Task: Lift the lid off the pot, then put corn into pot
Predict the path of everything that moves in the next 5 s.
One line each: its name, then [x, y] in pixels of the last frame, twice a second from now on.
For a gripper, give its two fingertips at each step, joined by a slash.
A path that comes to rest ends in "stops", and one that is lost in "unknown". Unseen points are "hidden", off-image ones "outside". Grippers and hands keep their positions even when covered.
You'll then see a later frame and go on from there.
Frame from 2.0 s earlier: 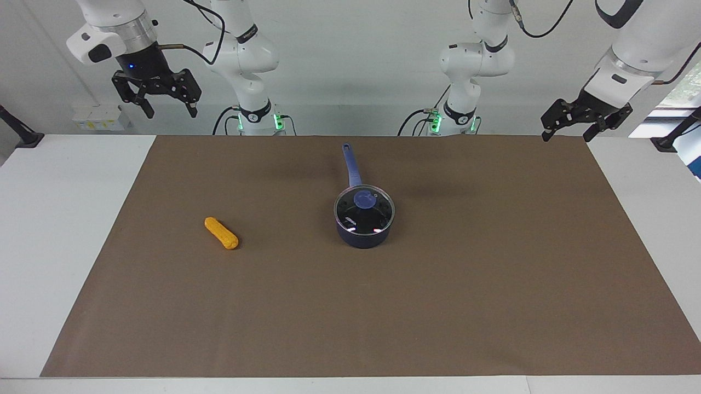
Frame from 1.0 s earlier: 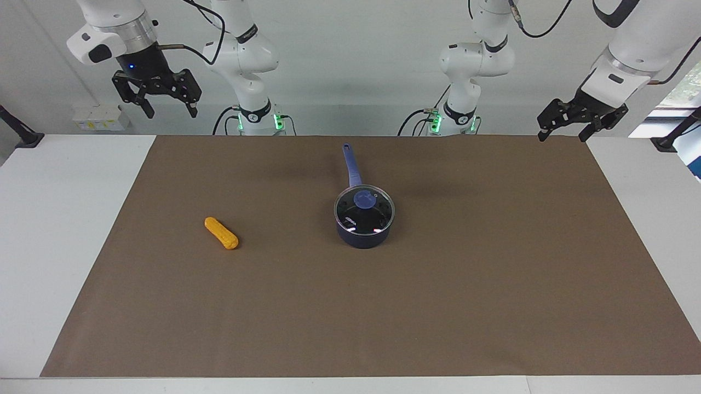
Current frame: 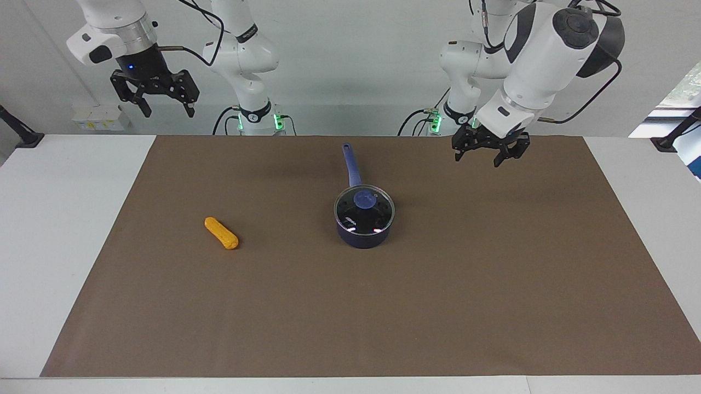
glass lid with blue knob: [364, 209] [364, 209] [364, 209] [364, 209] [364, 209] [364, 209] [368, 210] [384, 215] [424, 225] [470, 231] [499, 231]
yellow corn cob: [221, 233] [221, 233] [221, 233] [221, 233] [221, 233] [221, 233] [221, 234] [219, 232] [221, 215] [261, 199] [307, 195]
robot's left gripper: [461, 158]/[497, 163] [415, 177]/[450, 178] [369, 200]/[401, 197] [350, 196]/[381, 195] [350, 200]/[381, 198] [352, 205]/[377, 203] [356, 207]/[373, 204] [371, 210]/[388, 206] [410, 221]/[427, 216] [459, 232]/[476, 227] [495, 228]/[511, 224]
robot's right gripper: [150, 114]/[190, 115] [152, 122]/[193, 118] [167, 164]/[203, 151] [183, 219]/[211, 199] [199, 236]/[224, 216] [210, 245]/[234, 226] [217, 242]/[229, 232] [215, 241]/[225, 234] [210, 215]/[223, 210] [248, 197]/[262, 194] [316, 197]/[329, 196]

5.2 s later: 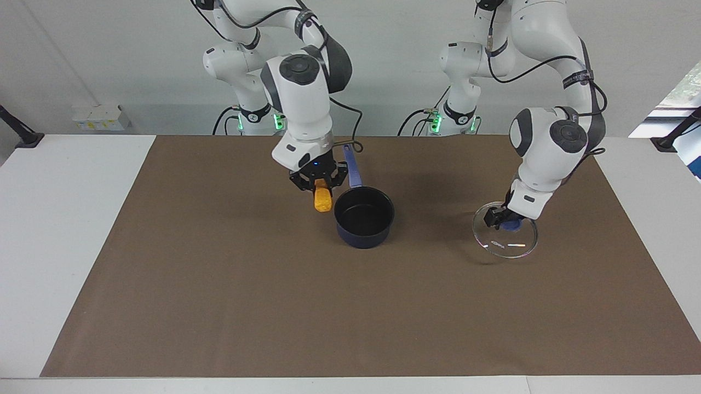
yellow corn cob: [322, 196] [344, 206] [369, 217] [366, 218] stops
robot's left gripper: [502, 225]/[517, 221] [502, 218]/[515, 214] [495, 214]/[521, 208] [508, 214]/[538, 208] [519, 195]/[553, 192] [529, 169]/[565, 169] [535, 155]/[572, 157] [534, 153]/[572, 155] [539, 141]/[578, 143] stops
robot's right gripper: [335, 200]/[347, 199] [362, 213]/[374, 212] [362, 218]/[373, 216] [358, 218]/[372, 216] [349, 217]/[379, 213] [306, 212]/[340, 210] [248, 175]/[284, 175] [194, 146]/[232, 146] [154, 125]/[192, 126] [147, 112]/[187, 114] [155, 113]/[195, 115]

